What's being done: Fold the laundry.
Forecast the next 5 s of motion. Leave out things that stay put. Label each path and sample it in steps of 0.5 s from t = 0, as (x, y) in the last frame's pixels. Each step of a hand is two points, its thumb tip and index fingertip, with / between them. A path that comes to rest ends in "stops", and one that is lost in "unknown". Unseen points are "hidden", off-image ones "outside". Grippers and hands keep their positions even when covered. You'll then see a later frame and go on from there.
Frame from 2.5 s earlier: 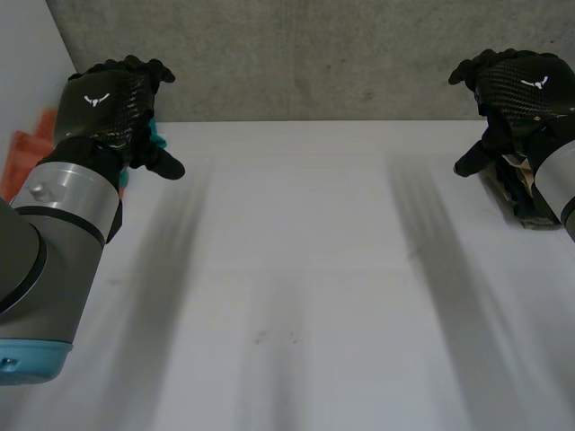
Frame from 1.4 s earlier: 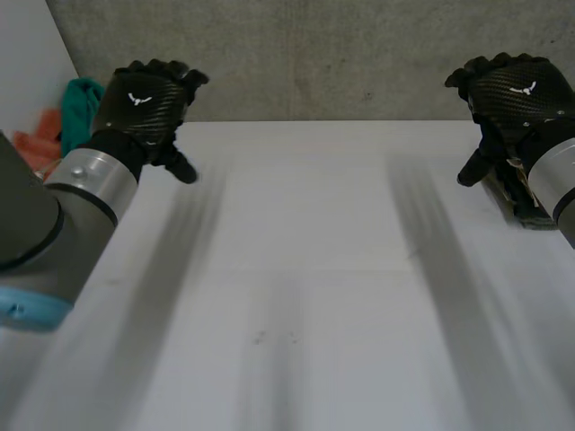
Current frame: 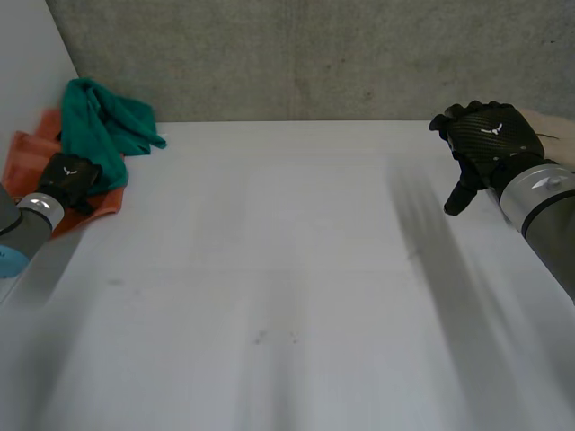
orange towel: (59, 175) (59, 175) (60, 174) (65, 172) (121, 176) (278, 227) (283, 256) (283, 256) (283, 256) (283, 256) (286, 251)
green towel: (104, 133) (104, 133) (104, 133) (105, 131) (123, 143) (177, 215) (185, 199) (187, 199) (76, 133) (81, 212) (81, 212)
left robot hand: (91, 211)/(100, 171) (93, 209)/(107, 176) (102, 218)/(116, 181) (102, 200)/(116, 166) (161, 159)/(178, 123) (301, 161)/(326, 104) (245, 224)/(273, 148) (166, 220)/(175, 184) (11, 76)/(9, 45) (225, 260)/(249, 187) (237, 272)/(259, 235)
right robot hand: (449, 211)/(432, 127) (449, 213)/(432, 129) (449, 215)/(431, 132) (449, 218)/(432, 136) (469, 206)/(454, 124) (499, 196)/(485, 118) (451, 239)/(424, 175) (379, 251)/(356, 212) (411, 255)/(385, 208) (408, 279)/(373, 209) (409, 291)/(372, 223)

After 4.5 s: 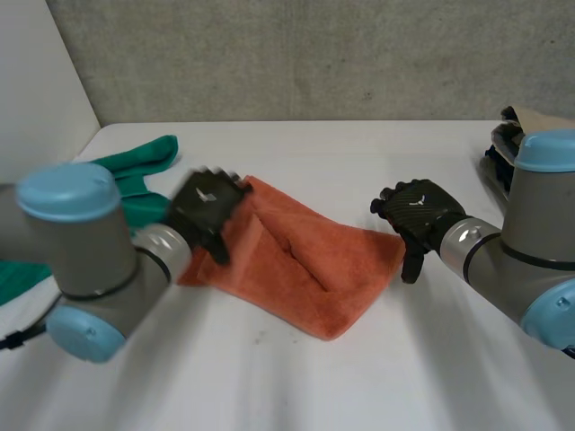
orange towel: (283, 256) (286, 251) (266, 223) (274, 193) (332, 196) (307, 85) (322, 193) (319, 209) (315, 225) (319, 248) (322, 245)
left robot hand: (225, 260)/(249, 187) (237, 272)/(259, 235) (202, 182)/(218, 144) (193, 154)/(201, 117) (191, 185)/(198, 150) (181, 97)/(187, 65) (191, 171)/(200, 139) (179, 171)/(187, 139) (168, 171)/(174, 139) (164, 219)/(173, 189) (161, 247)/(171, 217)
right robot hand: (408, 279)/(373, 209) (409, 291)/(372, 223) (415, 280)/(386, 214) (404, 209)/(401, 180) (497, 167)/(479, 139) (477, 113)/(459, 81) (441, 220)/(422, 183) (450, 254)/(434, 215) (459, 288)/(445, 247) (496, 279)/(471, 241) (525, 244)/(493, 208)

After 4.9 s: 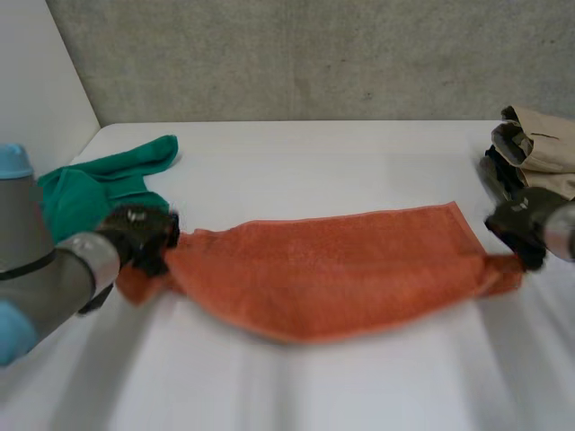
orange towel: (323, 268) (316, 153) (314, 221) (316, 244) (318, 243) (320, 242) (326, 243) (336, 244) (341, 244) (323, 314) (327, 291)
left robot hand: (164, 268)/(174, 238) (153, 163)/(159, 133) (159, 242)/(172, 193) (151, 288)/(170, 242) (163, 272)/(179, 240) (171, 275)/(189, 239) (184, 273)/(204, 235) (203, 263)/(220, 230) (195, 240)/(212, 208) (77, 404)/(135, 345) (109, 352)/(154, 288)
right robot hand: (530, 264)/(494, 229) (506, 164)/(488, 124) (513, 236)/(494, 200) (512, 264)/(492, 230) (508, 271)/(488, 237) (508, 274)/(487, 239) (506, 277)/(485, 242) (506, 279)/(484, 243) (509, 278)/(487, 243) (570, 346)/(525, 308) (545, 324)/(506, 275)

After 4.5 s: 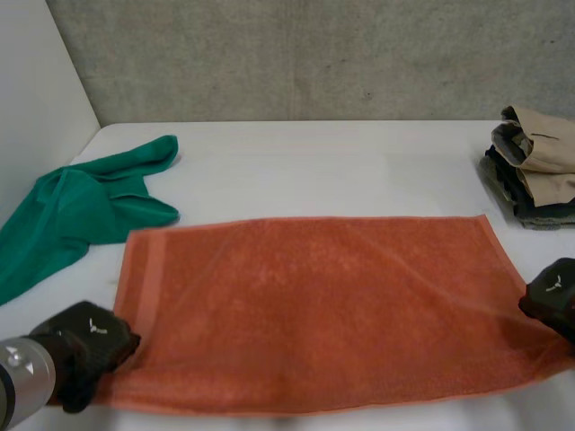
orange towel: (323, 314) (327, 291) (331, 268) (334, 250) (360, 257) (393, 265) (337, 263) (325, 264) (325, 266) (307, 265) (296, 266)
left robot hand: (77, 404)/(135, 345) (109, 352)/(154, 288) (141, 300)/(174, 232) (167, 263)/(191, 192) (164, 258)/(189, 183) (154, 256)/(177, 176) (171, 225)/(193, 142) (192, 231)/(212, 151) (213, 246)/(233, 170) (195, 239)/(210, 159) (205, 255)/(221, 177)
right robot hand: (570, 346)/(525, 308) (545, 324)/(506, 275) (520, 301)/(487, 243) (502, 289)/(477, 227) (561, 259)/(539, 226) (533, 214)/(509, 175) (339, 250)/(294, 189) (352, 274)/(312, 216) (417, 296)/(390, 247) (318, 250)/(292, 246) (285, 247)/(263, 238)

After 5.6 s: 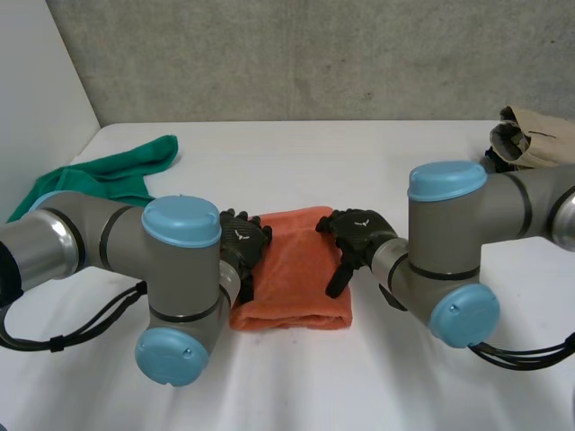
orange towel: (292, 269) (296, 265) (299, 260) (303, 255) (303, 255) (304, 254) (318, 242) (331, 231) (337, 224) (421, 96) (536, 61)
left robot hand: (246, 299)/(269, 231) (255, 279)/(287, 206) (264, 259)/(306, 182) (273, 239)/(325, 157) (272, 242)/(324, 161) (271, 245)/(322, 163) (266, 244)/(317, 162) (262, 243)/(311, 161) (259, 243)/(308, 161) (255, 236)/(304, 152) (254, 234)/(302, 148)
right robot hand: (332, 293)/(318, 228) (329, 287)/(312, 229) (326, 282)/(305, 229) (323, 277)/(299, 230) (330, 293)/(303, 238) (336, 303)/(307, 242) (345, 291)/(318, 231) (355, 279)/(330, 221) (355, 261)/(334, 215) (441, 113)/(428, 79) (550, 29)/(537, 3)

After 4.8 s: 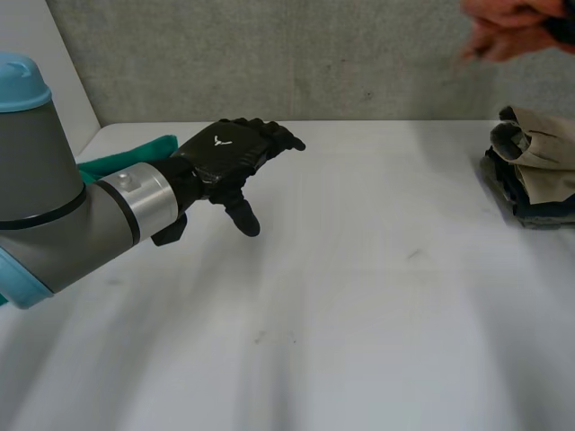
orange towel: (521, 20) (559, 124) stops
green towel: (81, 212) (81, 212) (81, 212) (81, 212) (83, 212) (117, 196) (289, 251) (287, 254) (285, 256) (285, 254) (300, 256)
left robot hand: (254, 233)/(303, 147) (252, 235)/(300, 150) (242, 211)/(287, 118) (55, 201)/(72, 132) (93, 226)/(104, 189) (137, 151)/(151, 117) (350, 265)/(393, 191) (275, 244)/(311, 181) (217, 228)/(247, 177) (224, 235)/(249, 199) (211, 261)/(231, 217)
right robot hand: (550, 29)/(537, 3) outside outside (403, 192)/(373, 106) (404, 282)/(364, 208) (423, 265)/(392, 189) (458, 245)/(441, 168) (406, 292)/(374, 216) (365, 324)/(323, 256) (371, 307)/(338, 262) (391, 320)/(358, 268)

